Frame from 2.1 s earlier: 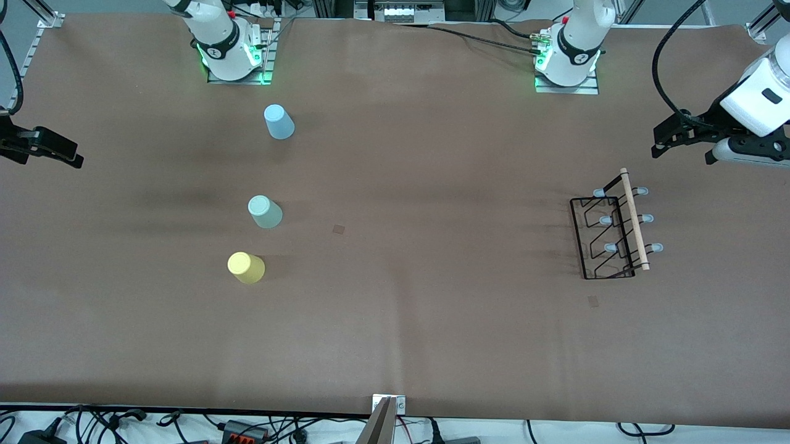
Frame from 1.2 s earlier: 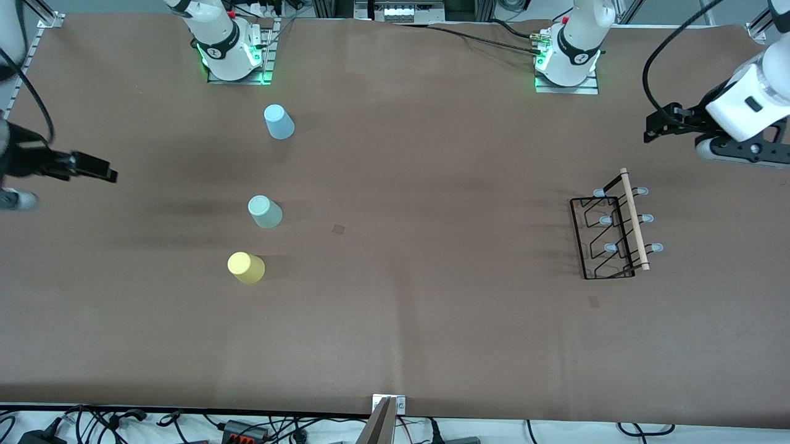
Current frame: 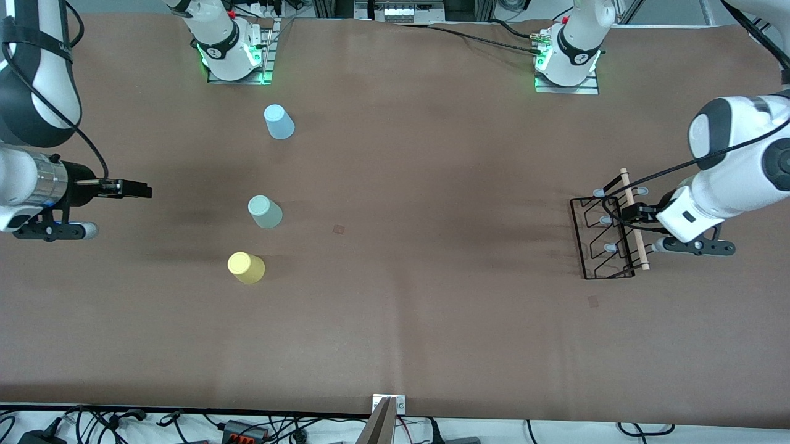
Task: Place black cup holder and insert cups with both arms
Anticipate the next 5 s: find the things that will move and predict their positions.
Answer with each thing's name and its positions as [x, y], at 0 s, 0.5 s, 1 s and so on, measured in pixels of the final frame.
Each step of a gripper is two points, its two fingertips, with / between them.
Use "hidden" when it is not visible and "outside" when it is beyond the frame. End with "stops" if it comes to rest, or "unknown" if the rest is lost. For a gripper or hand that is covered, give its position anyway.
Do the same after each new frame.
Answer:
black wire cup holder with wooden handle: [612, 229] [613, 228] [613, 227] [589, 231] [534, 233] [456, 221] [417, 211] stops
pale green cup: [264, 211] [264, 211] [264, 211] [264, 211] [264, 211] [264, 211] [264, 211] [262, 208] [257, 200] [264, 192] [312, 176]
robot's left gripper: [626, 222]/[666, 225] [619, 220]/[645, 221] [628, 219]/[635, 220] [629, 220]/[636, 221] [544, 215]/[551, 216] [449, 199]/[456, 199] [413, 196]/[419, 197] [409, 196]/[415, 196] [403, 196]/[417, 196] [435, 204]/[476, 207] [571, 216]/[620, 226]
robot's right gripper: [110, 192]/[149, 193] [168, 207]/[205, 213] [216, 207]/[247, 217] [232, 203]/[261, 213] [234, 207]/[265, 215] [243, 207]/[274, 213] [245, 207]/[276, 212] [249, 211]/[272, 214] [240, 200]/[264, 203] [239, 190]/[264, 193] [293, 167]/[316, 174]

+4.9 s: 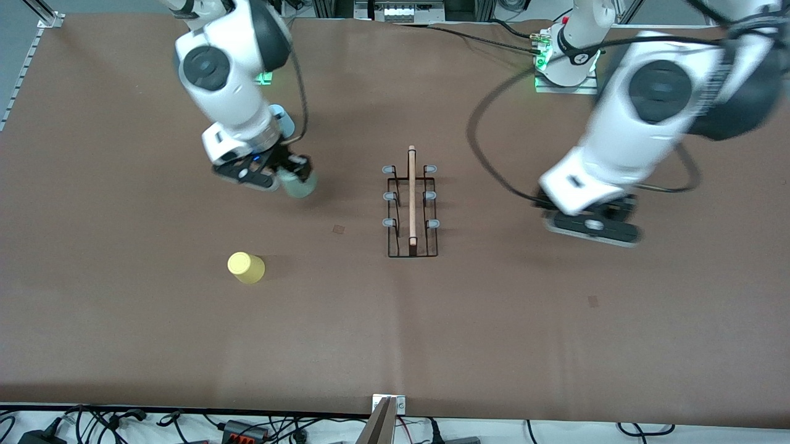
pale green cup: [296, 180] [371, 162] [379, 163] [388, 165] [394, 174] stops
yellow cup: [246, 266] [246, 266] [246, 266] [246, 266] [246, 266] [246, 266] [246, 266] [246, 266] [246, 266] [247, 269] [253, 251]
robot's left gripper: [544, 213]/[593, 223] [622, 170]/[674, 180] [633, 154]/[682, 162] [664, 161]/[714, 166] [662, 150]/[712, 154] stops
robot's right gripper: [277, 174]/[301, 180] [358, 151]/[378, 161] [379, 154]/[399, 164] [376, 155]/[396, 165] [365, 156]/[394, 170] [254, 199]/[290, 203] [188, 244]/[228, 239] [215, 263]/[250, 256] [223, 271]/[256, 265] [232, 274]/[256, 269] [233, 254]/[259, 251]

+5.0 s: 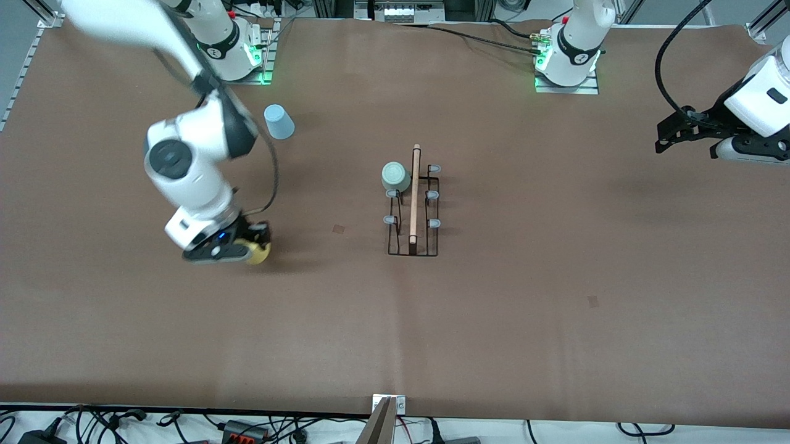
yellow cup: [253, 249] [333, 215] [371, 211] [383, 213] [384, 215] [386, 219] stops
robot's right gripper: [237, 248]/[264, 247] [329, 200]/[354, 207] [356, 208]/[381, 213] [368, 211]/[391, 216] [370, 211]/[393, 216] [339, 214]/[372, 224] [168, 180]/[212, 191] [16, 128]/[66, 139] [10, 136]/[61, 147] [10, 144]/[62, 153] [9, 144]/[61, 153]

